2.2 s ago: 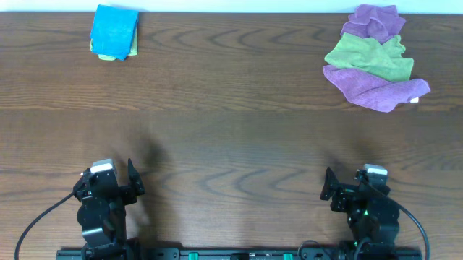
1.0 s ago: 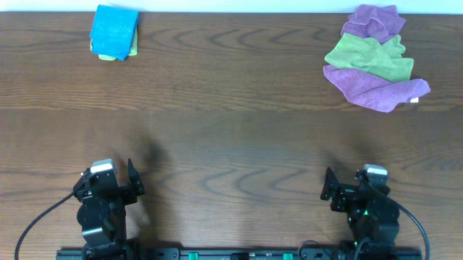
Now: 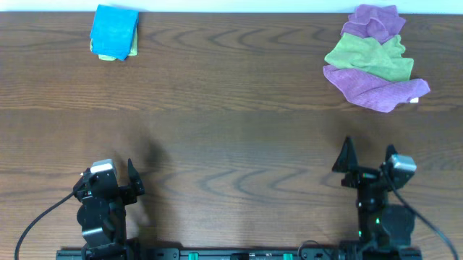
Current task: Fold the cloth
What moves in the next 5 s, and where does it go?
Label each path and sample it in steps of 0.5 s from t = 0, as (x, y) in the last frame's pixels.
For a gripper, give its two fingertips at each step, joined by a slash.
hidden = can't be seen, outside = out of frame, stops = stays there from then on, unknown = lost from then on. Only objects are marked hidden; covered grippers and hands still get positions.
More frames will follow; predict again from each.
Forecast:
purple cloth: (375, 89) (375, 89) (375, 89) (375, 89) (375, 89) (375, 89) (372, 88) (326, 86) (277, 90) (267, 117) (258, 143)
right gripper: (348, 136)/(391, 144) (366, 108)/(405, 110) (381, 94)/(417, 99) (396, 79)/(430, 87) (393, 70)/(422, 78) (397, 77)/(421, 86) (403, 84)/(409, 86) (347, 62)/(351, 63) (292, 51)/(295, 48) (292, 83)/(295, 74) (292, 116)/(295, 99)

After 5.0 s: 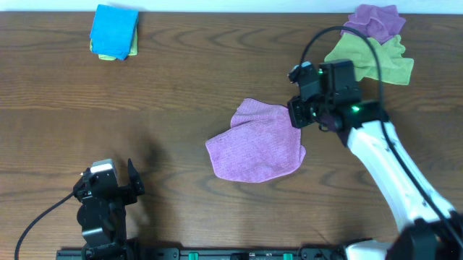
purple cloth: (258, 143) (258, 143) (258, 143) (262, 140) (275, 132) (283, 127) (284, 126) (284, 126) (284, 126) (284, 126) (287, 131)
right gripper: (292, 116)/(295, 99) (262, 114)/(268, 98) (250, 116)/(257, 103) (259, 105)/(262, 101) (284, 95)/(287, 91) (299, 92)/(302, 85) (305, 111)/(308, 99) (315, 143)/(316, 125) (314, 158)/(316, 140) (307, 163)/(309, 148) (315, 164)/(317, 160)

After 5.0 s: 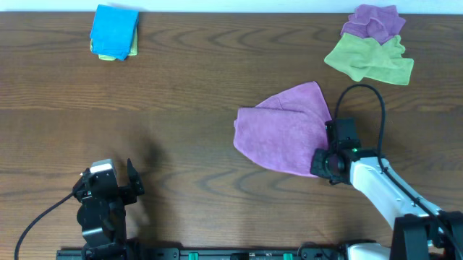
purple cloth: (287, 131) (293, 140) stops
left gripper: (88, 168)/(129, 158) (88, 168)/(129, 158) (88, 168)/(129, 158) (97, 168)/(134, 157) (109, 167)/(141, 155) (120, 167)/(148, 153) (146, 157)/(171, 151) (179, 141)/(202, 143) (219, 120)/(240, 126) (236, 116)/(254, 123) (238, 121)/(252, 128)
right gripper: (315, 164)/(317, 160) (326, 174)/(331, 167) (329, 155)/(339, 143) (332, 164)/(337, 147) (335, 181)/(333, 159) (337, 199)/(329, 172) (340, 196)/(331, 167) (345, 196)/(336, 163) (353, 204)/(344, 168) (357, 212)/(351, 174) (358, 217)/(356, 178)

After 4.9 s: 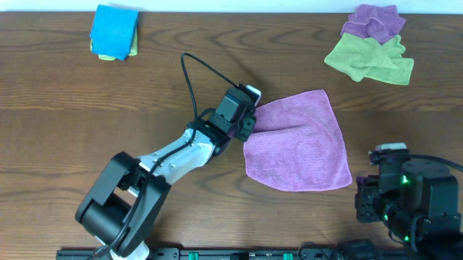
purple cloth: (295, 142) (295, 142) (290, 141) (283, 138) (274, 134) (262, 129) (245, 122) (236, 119) stops
left gripper: (237, 120)/(252, 127) (242, 126)/(250, 129) (237, 124)/(242, 126) (227, 119)/(232, 121) (216, 115)/(221, 117) (204, 110)/(209, 112) (188, 105)/(194, 106) (167, 100)/(181, 101) (163, 110)/(185, 114) (178, 132)/(199, 143) (190, 146)/(208, 159)
right gripper: (358, 217)/(357, 178) (358, 218)/(353, 179) (357, 218)/(351, 179) (356, 218)/(350, 180) (355, 218)/(349, 180) (354, 218)/(348, 180) (354, 218)/(347, 180) (350, 207)/(344, 171) (335, 185)/(328, 154) (313, 160)/(303, 137) (299, 143)/(287, 126)

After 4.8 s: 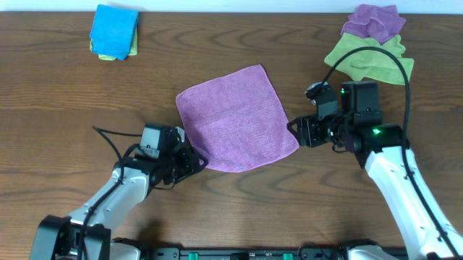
purple cloth: (236, 119) (236, 119) (236, 119) (237, 120) (238, 122) (238, 123) (239, 126) (238, 125) (233, 128) (228, 131) (225, 130)
left gripper: (188, 147)/(208, 162) (193, 142)/(210, 152) (199, 134)/(217, 142) (205, 144)/(225, 157) (213, 169)/(228, 169) (221, 183)/(228, 177) (220, 188)/(224, 185) (213, 183)/(216, 180) (199, 180)/(202, 178) (187, 177)/(191, 174) (184, 172)/(187, 169)
right gripper: (299, 143)/(287, 126) (298, 144)/(286, 126) (298, 144)/(285, 127) (298, 144)/(285, 126) (298, 144)/(285, 126) (298, 143)/(286, 126) (299, 143)/(287, 126) (300, 144)/(287, 126) (297, 151)/(285, 138) (295, 163)/(282, 155) (290, 176)/(277, 169)

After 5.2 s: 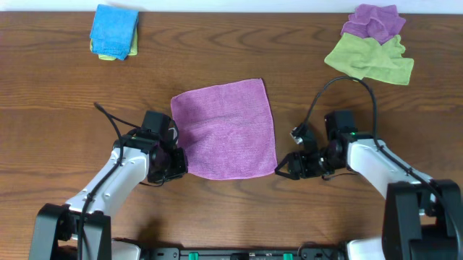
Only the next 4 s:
purple cloth: (225, 130) (225, 130) (225, 130) (224, 119) (223, 110) (221, 106) (219, 100) stops
left gripper: (184, 172)/(187, 169) (184, 171)/(187, 168) (184, 170)/(188, 168) (183, 150)/(187, 147) (181, 133)/(184, 130) (176, 116)/(180, 113) (176, 94)/(179, 92) (176, 91)/(180, 89) (172, 99)/(180, 94)
right gripper: (288, 178)/(275, 170) (273, 173)/(268, 170) (271, 173)/(269, 169) (274, 152)/(272, 148) (275, 123)/(273, 120) (272, 110)/(270, 106) (266, 93)/(264, 89) (265, 89)/(263, 85) (266, 98)/(259, 91)

